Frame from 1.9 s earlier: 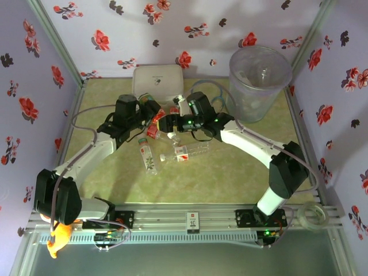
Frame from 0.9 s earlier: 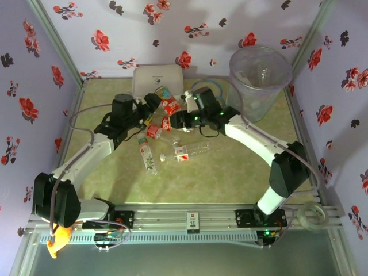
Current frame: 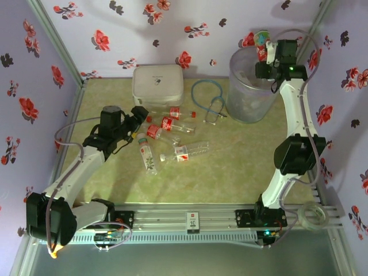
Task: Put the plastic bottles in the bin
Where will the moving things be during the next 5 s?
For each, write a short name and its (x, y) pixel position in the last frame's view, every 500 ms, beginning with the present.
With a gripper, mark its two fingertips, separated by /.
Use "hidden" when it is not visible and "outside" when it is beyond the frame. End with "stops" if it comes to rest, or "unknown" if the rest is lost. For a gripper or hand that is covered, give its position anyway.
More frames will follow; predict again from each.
bottle with red and green label: (263, 50) (268, 52) (266, 66) (269, 81) (270, 82) hidden (272, 83) stops
clear bottle with leaf label: (147, 155) (147, 155) (147, 155) (147, 155) (147, 155) (147, 155) (148, 154) (150, 151) (149, 144) (154, 133) (163, 122)
robot's left gripper: (137, 129)/(146, 113) (136, 131)/(145, 115) (135, 132)/(144, 116) (135, 132)/(144, 116) (128, 141)/(141, 127) (132, 145)/(148, 135) (139, 152)/(155, 146) (142, 152)/(154, 146) (141, 148)/(152, 144) (148, 128)/(157, 123) (157, 119)/(165, 114)
robot's right gripper: (260, 69)/(273, 67) (264, 70)/(277, 69) (261, 76)/(276, 75) (262, 72)/(276, 71) (257, 63)/(273, 63) (237, 93)/(255, 94) (228, 119)/(244, 121) (227, 121)/(243, 123) (215, 124)/(230, 125) (174, 137)/(187, 135) (163, 135)/(175, 135)

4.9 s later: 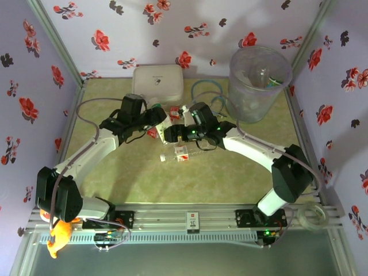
clear bottle with leaf label: (162, 122) (164, 122) (183, 108) (231, 61) (255, 52) (251, 65) (253, 77) (255, 81) stops
robot's left gripper: (156, 120)/(164, 115) (158, 119)/(168, 113) (152, 120)/(166, 110) (147, 130)/(161, 120) (145, 133)/(159, 123) (145, 133)/(159, 123) (146, 135)/(160, 125) (148, 133)/(162, 123) (149, 133)/(163, 123) (148, 134)/(163, 123) (142, 136)/(156, 125)
robot's right gripper: (164, 136)/(177, 135) (164, 134)/(173, 133) (181, 124)/(191, 123) (229, 76)/(241, 73) (256, 68)/(268, 66) (248, 81)/(259, 79) (244, 82)/(260, 80) (252, 73)/(265, 72) (251, 85)/(260, 84) (250, 84)/(261, 83) (248, 66)/(265, 66)

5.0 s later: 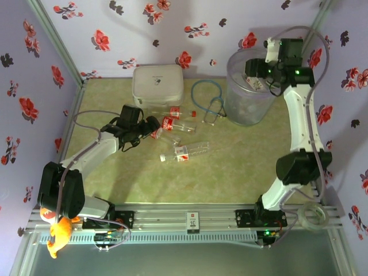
cola bottle with red cap: (161, 135) (161, 135) (159, 135) (159, 134) (163, 129) (167, 125) (181, 111) (222, 73) (240, 61) (243, 66) (245, 71)
robot's left gripper: (142, 136)/(156, 125) (147, 135)/(158, 124) (150, 138)/(158, 129) (140, 139)/(148, 130) (150, 127)/(159, 120) (157, 122)/(166, 116) (153, 126)/(167, 114) (134, 128)/(148, 115) (135, 130)/(148, 117) stops
robot's right gripper: (248, 66)/(265, 66) (233, 105)/(248, 104) (233, 111)/(249, 111) (195, 128)/(208, 125) (168, 131)/(178, 131) (164, 133)/(172, 134) (166, 132)/(171, 133) (209, 91)/(216, 91) (245, 62)/(253, 64) (243, 78)/(250, 79) (242, 82)/(256, 83)

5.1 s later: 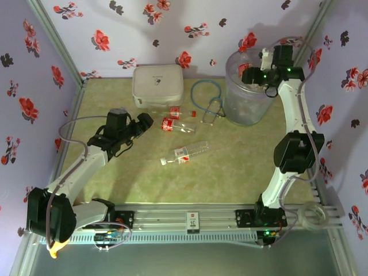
bottle with red and green label: hidden (269, 86) (268, 88) (267, 91) (266, 96) stops
clear bottle with leaf label: (254, 82) (253, 82) (253, 85) (253, 89) (254, 95) (254, 96) stops
cola bottle with red cap: (246, 72) (247, 71) (247, 74) (246, 80) (245, 85) stops
translucent plastic bin: (254, 86) (254, 86) (254, 89) (253, 93) (253, 97) stops
robot's left gripper: (136, 132)/(150, 120) (137, 133)/(151, 121) (138, 133)/(152, 121) (139, 133)/(152, 121) (139, 132)/(152, 120) (139, 132)/(152, 119) (140, 135)/(155, 123) (139, 136)/(155, 125) (130, 138)/(145, 126) stops
robot's right gripper: (244, 78)/(259, 79) (243, 64)/(256, 66) (243, 69)/(251, 70) (244, 73)/(253, 74) (240, 83)/(249, 83) (238, 84)/(247, 83) (235, 79)/(250, 80) (222, 87)/(238, 81) (197, 151)/(198, 133) (191, 158)/(189, 140) (188, 162)/(187, 146)

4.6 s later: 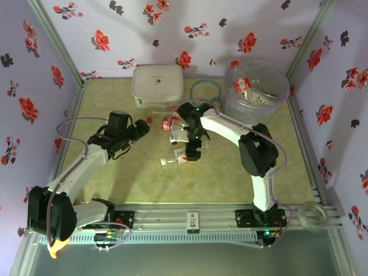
water bottle with white cap: (186, 154) (185, 153) (185, 153) (201, 112) (233, 71) (254, 64) (258, 74) (260, 80) (259, 82) (258, 83) hidden
robot's right gripper: (190, 158)/(188, 141) (187, 161)/(186, 147) (185, 157)/(185, 149) (191, 130)/(194, 120) (235, 68)/(246, 62) (254, 67)/(264, 64) (256, 79)/(266, 77) (253, 85)/(267, 81) (253, 73)/(274, 68) (249, 72)/(262, 69) (249, 73)/(264, 70)

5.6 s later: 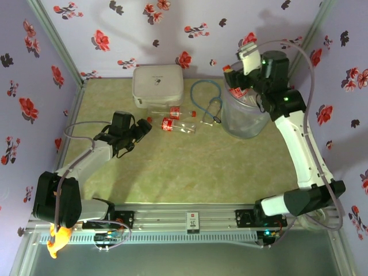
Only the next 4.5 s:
cola bottle with red cap: (173, 125) (173, 125) (173, 125) (172, 126) (172, 126) (173, 125) (176, 116) (198, 86) (239, 59) (256, 64)
robot's left gripper: (136, 140)/(148, 127) (132, 140)/(143, 126) (128, 142)/(141, 127) stops
robot's right gripper: (229, 71)/(248, 61) (185, 115)/(195, 101) (174, 126)/(183, 112) (174, 133)/(181, 119) (176, 137)/(182, 126) (180, 138)/(184, 129) (182, 129)/(186, 120) (195, 99)/(202, 91) (242, 69)/(255, 64) (252, 78)/(265, 75)

